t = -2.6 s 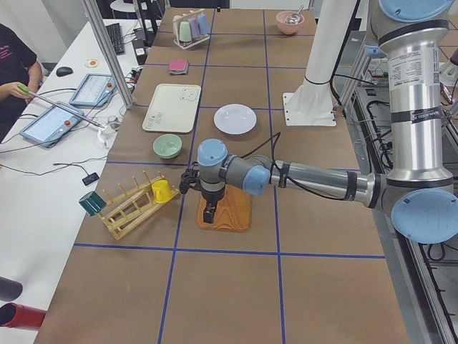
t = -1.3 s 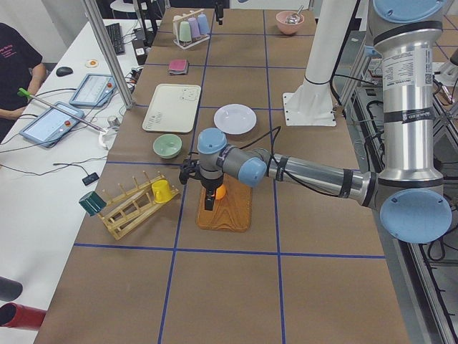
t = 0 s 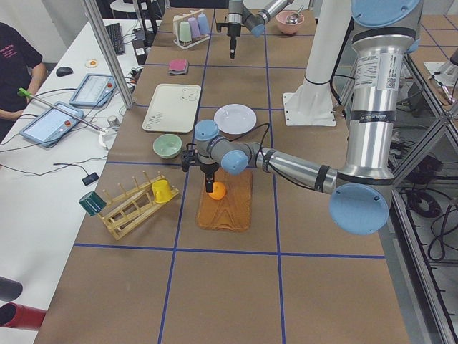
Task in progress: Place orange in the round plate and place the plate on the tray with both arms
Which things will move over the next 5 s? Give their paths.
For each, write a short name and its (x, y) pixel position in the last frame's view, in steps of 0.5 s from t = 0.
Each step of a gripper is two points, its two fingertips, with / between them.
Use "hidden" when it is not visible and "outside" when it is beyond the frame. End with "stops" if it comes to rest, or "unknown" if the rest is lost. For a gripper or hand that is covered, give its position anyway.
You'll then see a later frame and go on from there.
orange: (218, 191) (218, 191) (217, 190) (217, 188) (217, 182) (216, 156) (220, 136) (229, 122) (232, 118) stops
robot's left gripper: (210, 192)/(211, 175) (210, 195)/(211, 178) (213, 196)/(213, 179) (215, 197)/(216, 180) (216, 193)/(216, 179) (215, 170)/(213, 156) (220, 134)/(218, 123) (231, 124)/(228, 114) (234, 123)/(232, 112) (234, 123)/(231, 110) (228, 126)/(226, 112)
robot's right gripper: (232, 57)/(232, 58) (233, 59)/(233, 61) (234, 61)/(234, 62) (234, 61)/(234, 62) (235, 65)/(234, 66) (236, 72)/(235, 74) (236, 82)/(235, 85) (234, 89)/(234, 92) (235, 94)/(235, 96) (236, 98)/(236, 100) (237, 103)/(238, 105)

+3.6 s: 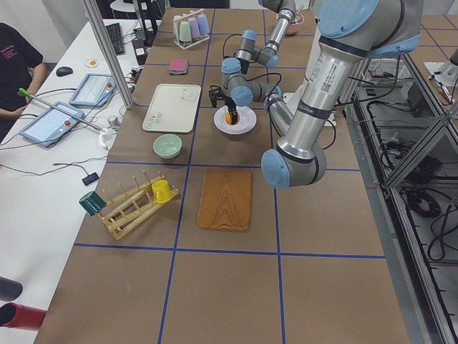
orange: (232, 118) (233, 118) (233, 119) (234, 120) (232, 121) (230, 123) (229, 124) hidden hidden hidden (170, 105)
white round plate: (235, 119) (235, 119) (235, 119) (235, 119) (233, 120) (231, 122) (227, 119) (209, 100) (197, 100) (186, 99) (179, 99)
robot's left gripper: (233, 124)/(230, 114) (235, 123)/(231, 111) (233, 123)/(230, 110) (226, 127)/(224, 113) (218, 134)/(217, 118) (213, 138)/(213, 123) (209, 143)/(210, 127) (201, 153)/(204, 136) (196, 159)/(200, 142) stops
robot's right gripper: (234, 91)/(234, 94) (235, 95)/(235, 97) (236, 99)/(237, 101) (238, 105)/(238, 106) (238, 107)/(238, 108) (237, 104)/(237, 105) (233, 99)/(233, 99) (214, 89)/(214, 89) (193, 87)/(193, 88) (187, 89)/(188, 89) (190, 92)/(190, 92)

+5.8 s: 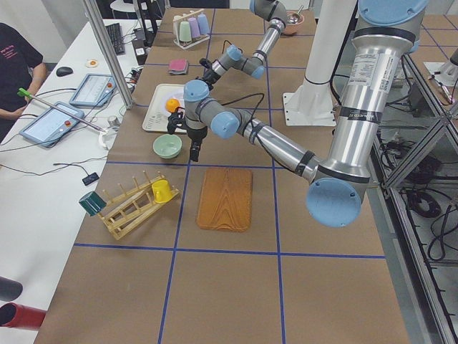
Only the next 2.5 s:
robot's left gripper: (196, 161)/(200, 144) (194, 164)/(199, 148) (190, 181)/(199, 165) (190, 202)/(201, 184) (199, 216)/(208, 196) (201, 219)/(210, 198)
robot's right gripper: (191, 93)/(197, 96) (200, 83)/(206, 79) (197, 59)/(200, 53) (197, 38)/(198, 32) (208, 13)/(207, 6) (221, 9)/(220, 2)

